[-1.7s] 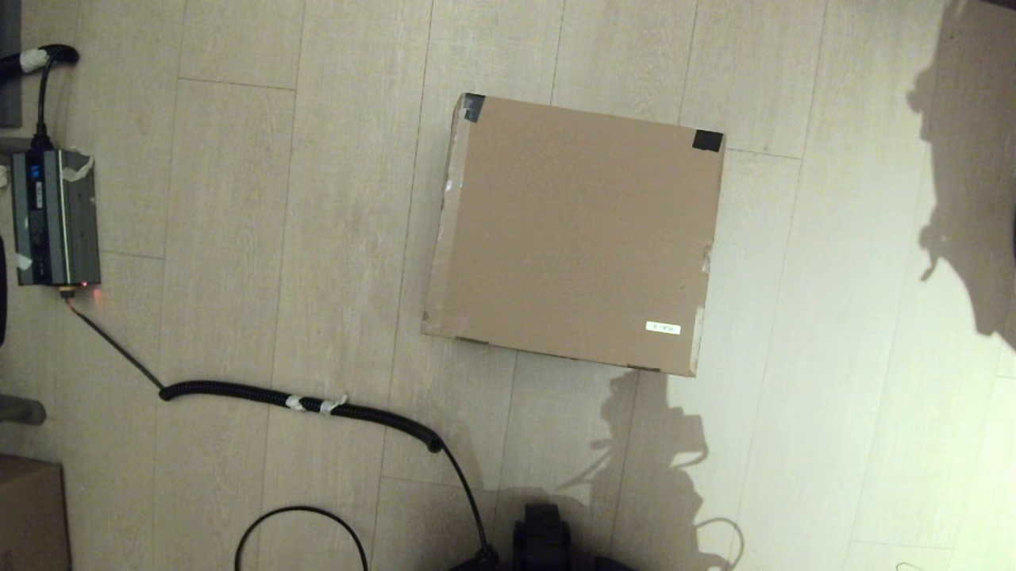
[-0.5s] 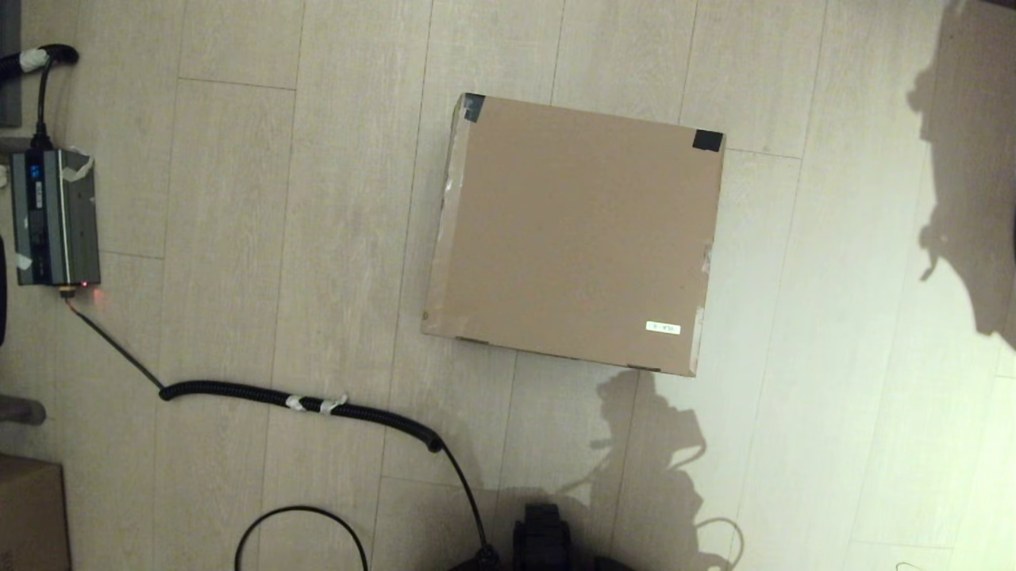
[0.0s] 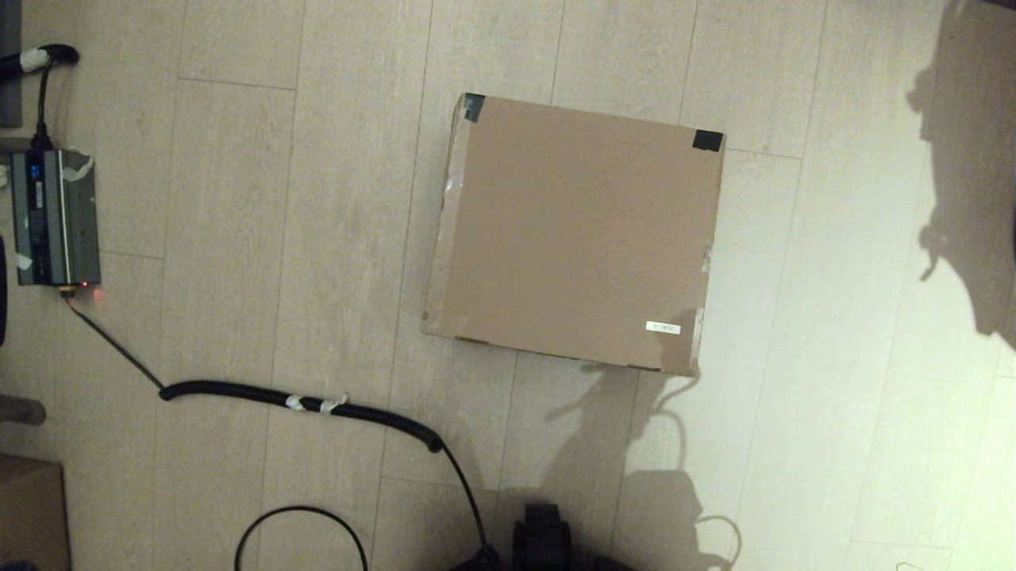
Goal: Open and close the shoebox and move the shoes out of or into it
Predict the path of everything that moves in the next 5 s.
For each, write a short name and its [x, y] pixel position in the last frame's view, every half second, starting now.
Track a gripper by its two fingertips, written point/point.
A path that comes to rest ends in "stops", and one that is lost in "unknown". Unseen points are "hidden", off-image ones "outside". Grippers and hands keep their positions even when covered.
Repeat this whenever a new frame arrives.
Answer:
robot's left gripper: [15, 555]/[19, 556] [190, 321]/[194, 322] [294, 308]/[296, 309] [325, 300]/[326, 300] [339, 289]/[340, 290] [382, 270]/[383, 270] [418, 257]/[419, 258] [433, 253]/[434, 253] [430, 263]/[431, 264] [440, 258]/[441, 259] [438, 236]/[439, 236]
robot's right gripper: outside [905, 314]/[907, 313] [817, 355]/[819, 355] [764, 349]/[765, 349] [753, 386]/[754, 385] [730, 389]/[731, 388] [705, 384]/[706, 383] [688, 372]/[689, 371] [687, 354]/[688, 353] [684, 322]/[685, 321] [700, 292]/[702, 292]

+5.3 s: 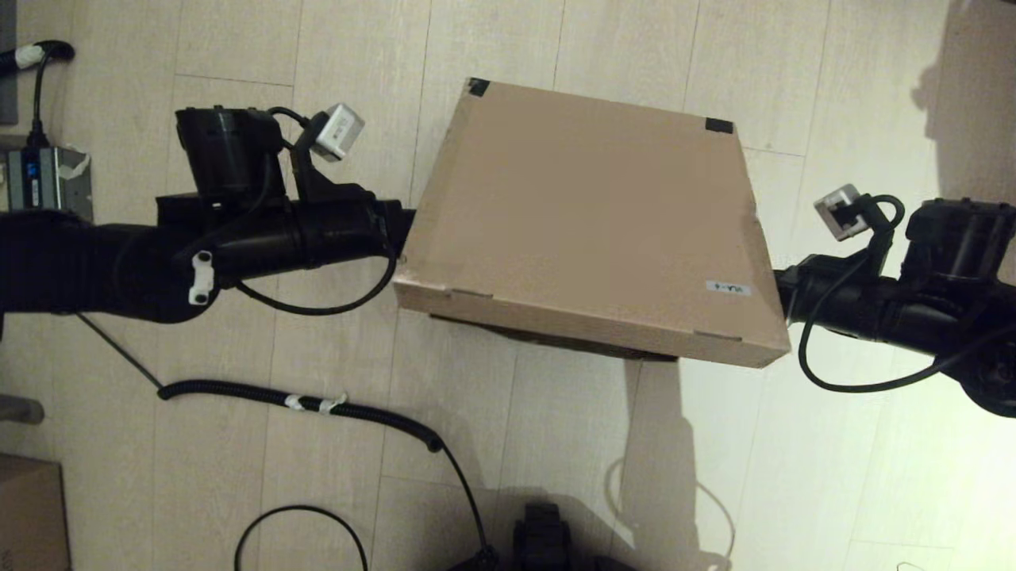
brown cardboard shoebox: [589, 227] [597, 214] [619, 157] [606, 153] [595, 159] stops
robot's left gripper: [439, 222]/[441, 223] [436, 164]/[438, 164] [444, 94]/[446, 94] [456, 55]/[457, 56] [455, 44]/[457, 45] [447, 95]/[449, 96] [440, 147]/[442, 147] [429, 162]/[431, 162] [402, 189]/[404, 189] [385, 204]/[387, 204] [379, 220]/[381, 220]
robot's right gripper: [715, 274]/[716, 273] [735, 227]/[736, 226] [745, 184]/[747, 183] [754, 130]/[756, 129] [783, 59]/[785, 59] [759, 106]/[762, 106] [745, 141]/[747, 141] [728, 140]/[730, 140] [671, 150]/[674, 150] [641, 202]/[644, 202] [605, 234]/[608, 234]

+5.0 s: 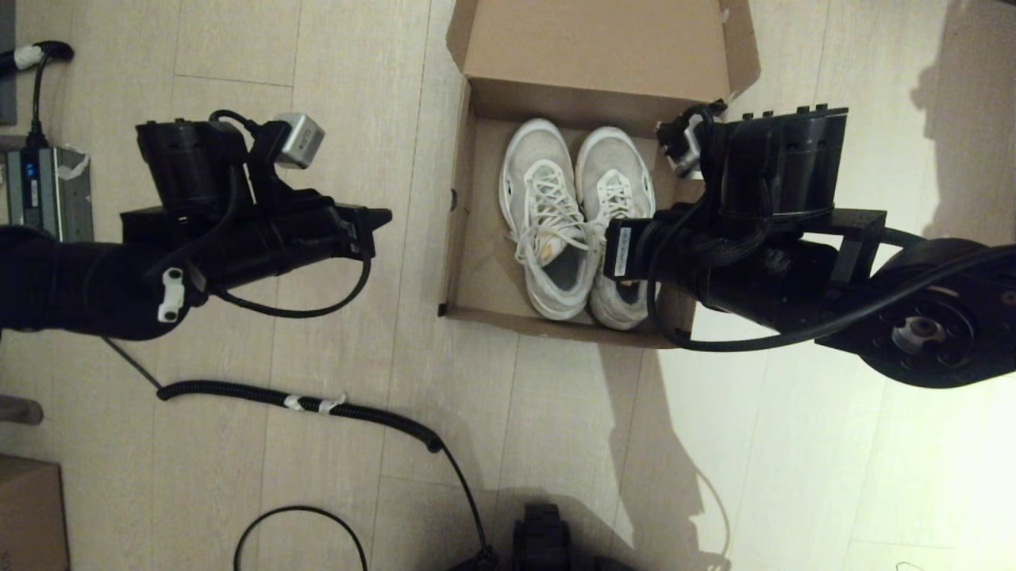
brown cardboard shoebox: [591, 163] [591, 163] [591, 163] [591, 163] [591, 163] [591, 163] [590, 162] [588, 154] [587, 139] [587, 114] [587, 114]
white sneaker: [548, 219] [548, 219] [548, 219] [546, 217] [545, 215] [544, 214] [544, 213] [546, 199] [554, 164] [587, 77] [689, 13]
white sneaker: [619, 228] [619, 228] [619, 228] [619, 228] [619, 228] [618, 229] [616, 227] [619, 210] [633, 174] [679, 91] [798, 33]
robot's left gripper: [379, 220]/[381, 220] [377, 217]/[379, 218] [379, 205]/[381, 206] stops
robot's right gripper: [605, 234]/[608, 234] [587, 266]/[618, 264] [564, 267]/[623, 262] [548, 278]/[616, 270] [539, 286]/[607, 277] [555, 278]/[599, 271] [568, 280]/[592, 276] [592, 234]/[603, 233] [606, 189]/[618, 189] [642, 82]/[656, 83] outside

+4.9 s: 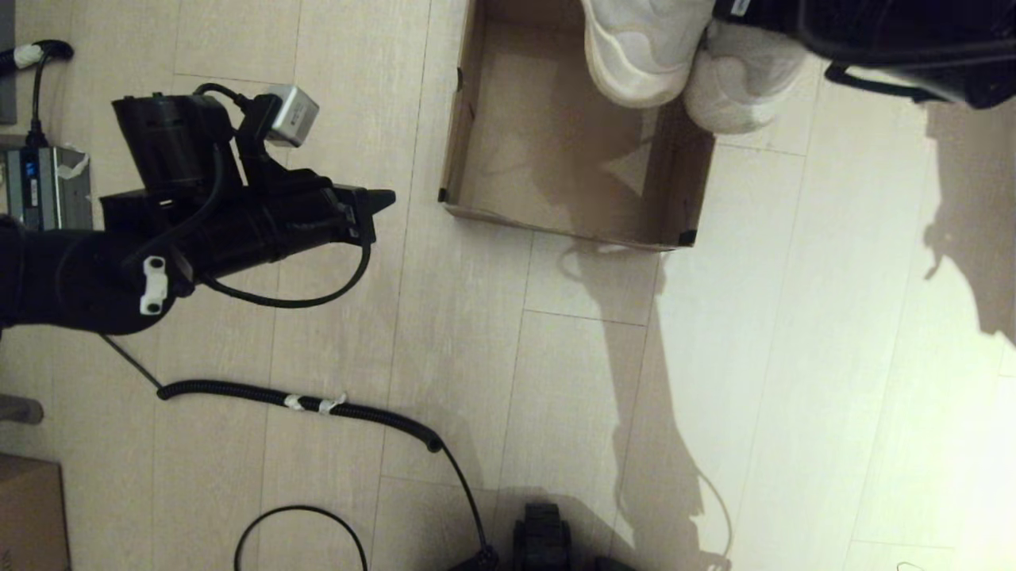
white sneaker: [643, 16] [817, 7] [847, 32] [889, 47] [936, 61] [858, 157] [796, 229] [787, 235] stops
white sneaker: [746, 40] [943, 16] [956, 54] [956, 82] hidden hidden [870, 235] [873, 246] stops
robot's left gripper: [382, 201]/[384, 202] [389, 199]/[391, 199] [394, 199]/[396, 200] [397, 204]/[399, 204] [403, 203]/[405, 204] [407, 205]/[409, 206] [408, 207]/[410, 208] [409, 207]/[410, 207] [407, 204]/[409, 205] [403, 181]/[405, 181] [403, 162]/[405, 162]
robot's right gripper: outside outside outside outside outside [934, 181]/[948, 176] [867, 271]/[904, 258] [830, 248]/[895, 229] [811, 160]/[813, 160] [745, 134]/[748, 134] [676, 154]/[678, 154]

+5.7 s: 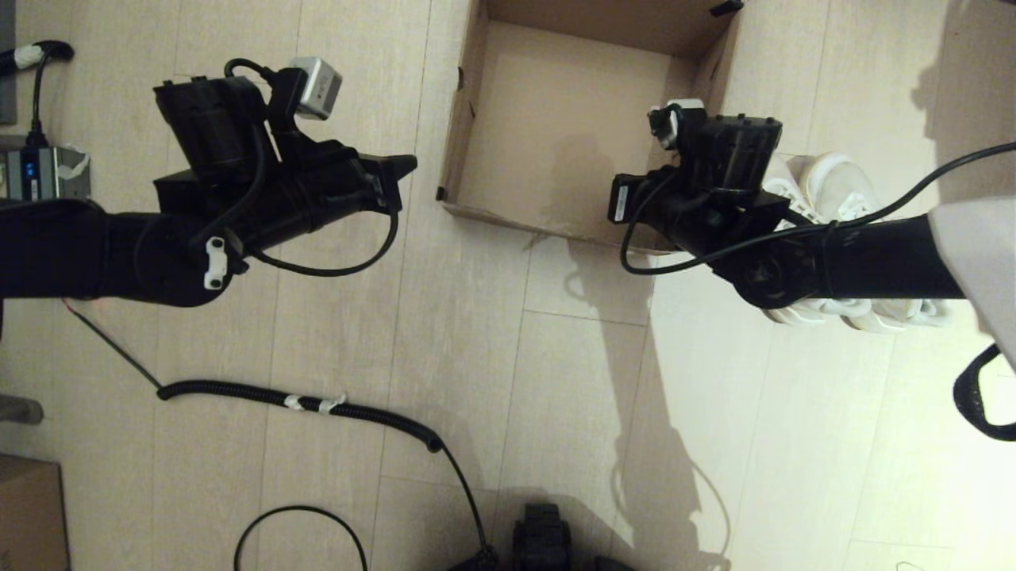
brown cardboard shoebox: [587, 116] [585, 121] [585, 124] [586, 126] [588, 132] [590, 138] [591, 140] [591, 140] [592, 140] [609, 156] [611, 167]
robot's left gripper: [406, 167]/[408, 168] [405, 171]/[407, 172] [403, 172]/[405, 173] [404, 176]/[406, 177] [404, 178]/[406, 178] [400, 181]/[402, 181] [435, 172]/[437, 172] [482, 224]/[484, 224] [495, 256]/[496, 257] [498, 282]/[500, 282] [489, 337]/[491, 337]
robot's right gripper: [618, 177]/[620, 177] [588, 207]/[590, 207] [601, 218]/[603, 218] [600, 236]/[602, 236] [611, 272]/[613, 272] [606, 342]/[608, 342] [627, 289]/[629, 289] [605, 261]/[607, 261] [588, 290]/[590, 290] [602, 320]/[604, 320] [617, 327]/[619, 327]

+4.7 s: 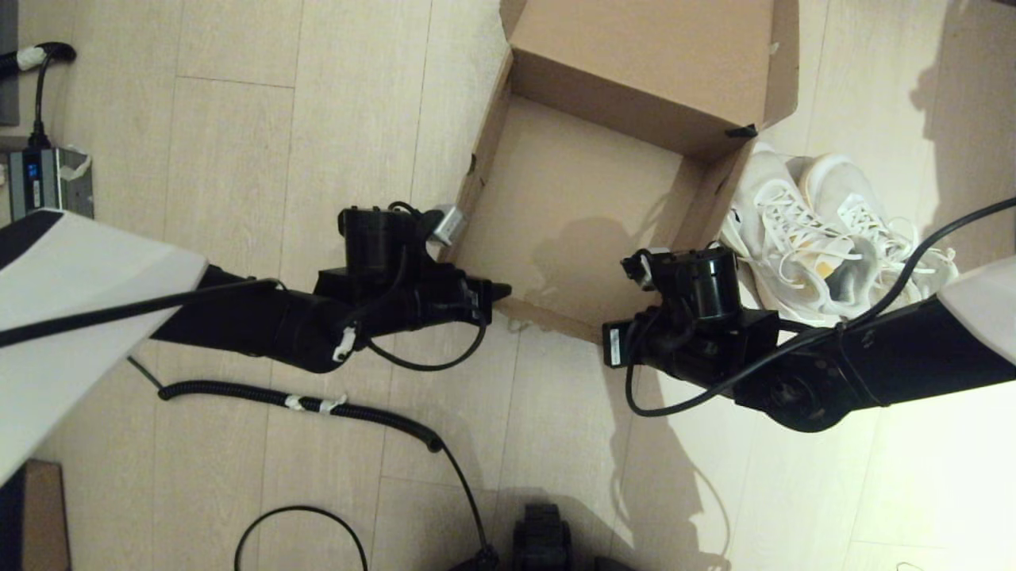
brown cardboard shoebox: [614, 162] [610, 169] [605, 176] [605, 176] [598, 187] stops
robot's left gripper: [499, 296]/[500, 296] [490, 352]/[491, 353] [498, 373]/[500, 373] [504, 336]/[506, 337] [525, 377]/[527, 378] [530, 413]/[532, 414] [540, 342]/[542, 343] [476, 221]/[478, 221] [413, 195]/[415, 195] [417, 201]/[419, 201] [423, 214]/[425, 214]
robot's right gripper: [607, 327]/[609, 327] [622, 331]/[624, 330] [632, 335]/[634, 334] [641, 309]/[643, 309] [656, 278]/[659, 278] [669, 275]/[671, 275] [691, 236]/[693, 236] [856, 125]/[859, 125] [941, 197]/[997, 172] [955, 306]/outside [904, 338]/[990, 319]

